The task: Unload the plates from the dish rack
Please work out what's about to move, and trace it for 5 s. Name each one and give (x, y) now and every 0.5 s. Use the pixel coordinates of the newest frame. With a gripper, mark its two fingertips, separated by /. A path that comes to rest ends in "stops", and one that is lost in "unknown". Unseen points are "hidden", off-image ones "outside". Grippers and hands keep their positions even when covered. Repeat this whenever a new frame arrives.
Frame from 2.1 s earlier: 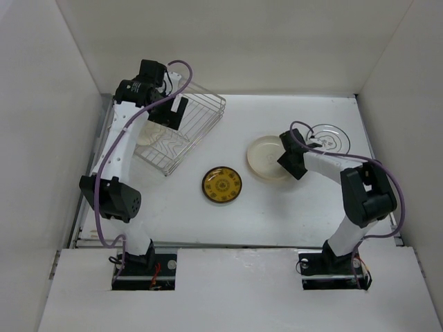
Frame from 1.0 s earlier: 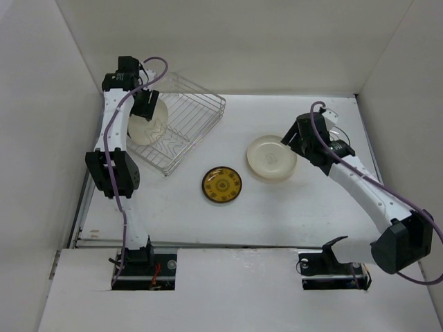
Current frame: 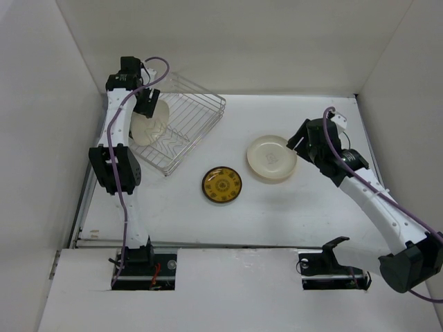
cream plate: (150, 122) (149, 122) (145, 112) (176, 124) (206, 136) (222, 149) (235, 147) (271, 134) (277, 148) (273, 155) (272, 156)
robot's left gripper: (129, 110)/(147, 116) (136, 113)/(140, 114) (130, 104)/(134, 106) (136, 102)/(137, 103) (176, 115)/(178, 116) (201, 130)/(202, 130) (198, 130)/(205, 134) (170, 117)/(193, 126) (146, 114)/(172, 121) (146, 115)/(172, 122) (130, 109)/(157, 116)
robot's right gripper: (291, 140)/(305, 150) (290, 142)/(305, 151) (286, 144)/(301, 152) (284, 143)/(299, 151) (257, 140)/(273, 144) (244, 150)/(255, 152) (245, 151)/(246, 151) (290, 140)/(291, 140) (295, 155)/(296, 156) (286, 159)/(298, 169) (291, 159)/(304, 169)

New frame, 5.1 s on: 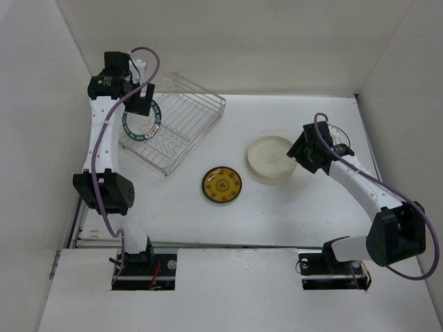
white plate with green lettered rim: (142, 119) (142, 119) (142, 119) (142, 119) (142, 117) (138, 107) (163, 90) (222, 138) (228, 145) (235, 136) (289, 100)
robot's left gripper: (118, 106)/(144, 113) (123, 109)/(137, 113) (127, 107)/(132, 108) (121, 110)/(138, 113) (131, 117)/(133, 117) (127, 106)/(129, 106) (153, 94)/(155, 94) (212, 138)/(213, 138) (216, 140)/(216, 141) (212, 138)/(223, 144) (159, 109)/(180, 110)
robot's right gripper: (290, 155)/(303, 164) (286, 151)/(300, 160) (286, 152)/(300, 161) (286, 152)/(300, 161) (288, 152)/(301, 161) (286, 155)/(300, 163) (269, 137)/(282, 142) (248, 136)/(261, 138) (249, 145)/(249, 145) (254, 142)/(254, 142) (306, 113)/(306, 113)

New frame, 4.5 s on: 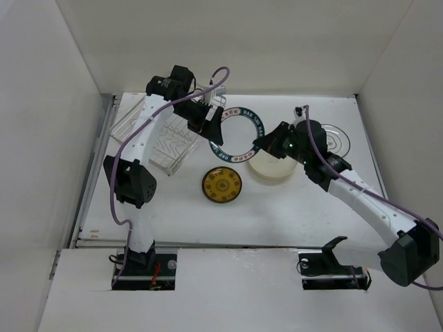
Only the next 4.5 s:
white plate with green lettered rim: (236, 135) (295, 103) (347, 126) (335, 141) (329, 142) stops
robot's left gripper: (210, 137)/(222, 143) (158, 110)/(180, 111) (151, 122)/(174, 125) (150, 123)/(173, 126) (149, 123)/(172, 126) (150, 124)/(173, 127) (146, 124)/(169, 127) (139, 124)/(164, 128) (140, 133)/(165, 135) (141, 134)/(166, 136)
robot's right gripper: (255, 141)/(255, 141) (313, 112)/(313, 112) (352, 140)/(352, 140) (338, 148)/(338, 148) (335, 144)/(338, 159) (334, 147)/(340, 163) (333, 145)/(340, 161) (355, 138)/(363, 157) (339, 173)/(349, 191) (337, 181)/(348, 200)

